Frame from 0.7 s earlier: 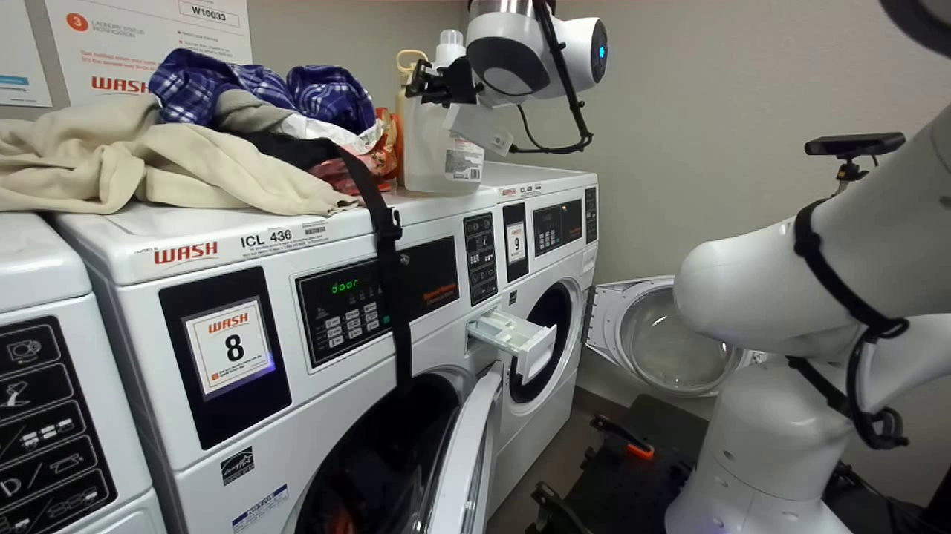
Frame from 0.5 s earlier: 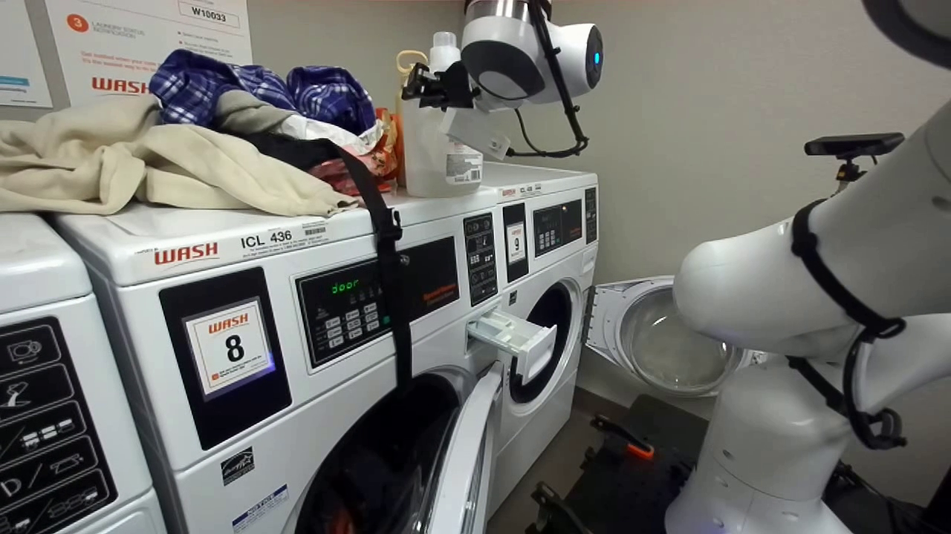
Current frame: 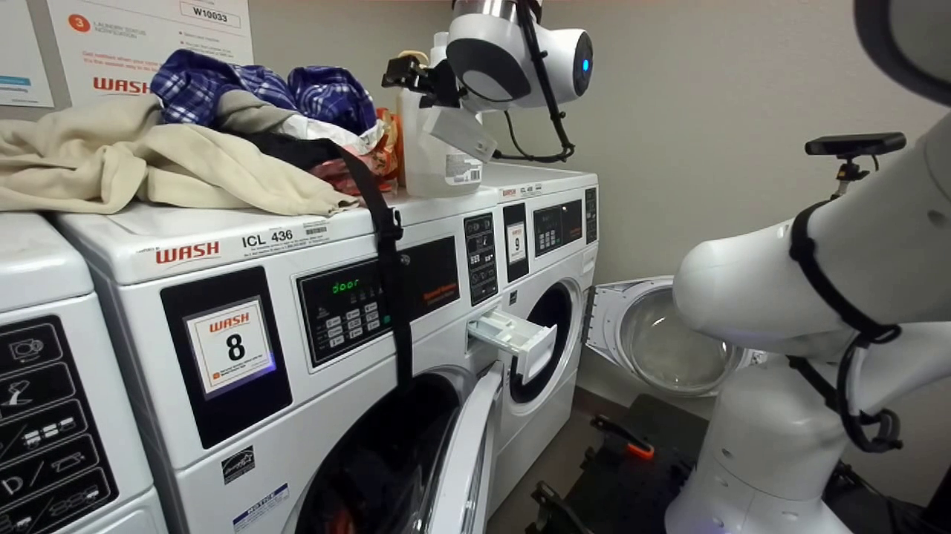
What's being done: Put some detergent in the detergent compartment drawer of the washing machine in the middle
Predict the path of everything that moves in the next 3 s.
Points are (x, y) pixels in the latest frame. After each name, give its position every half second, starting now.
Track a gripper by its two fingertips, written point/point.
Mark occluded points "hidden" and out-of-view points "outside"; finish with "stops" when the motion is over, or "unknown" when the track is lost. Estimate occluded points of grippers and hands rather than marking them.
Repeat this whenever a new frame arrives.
gripper: (420, 102)/(387, 83) (431, 94)/(393, 72) (434, 97)/(397, 71) (429, 107)/(394, 76) (426, 82)/(392, 36) (443, 47)/outside (460, 15)/outside

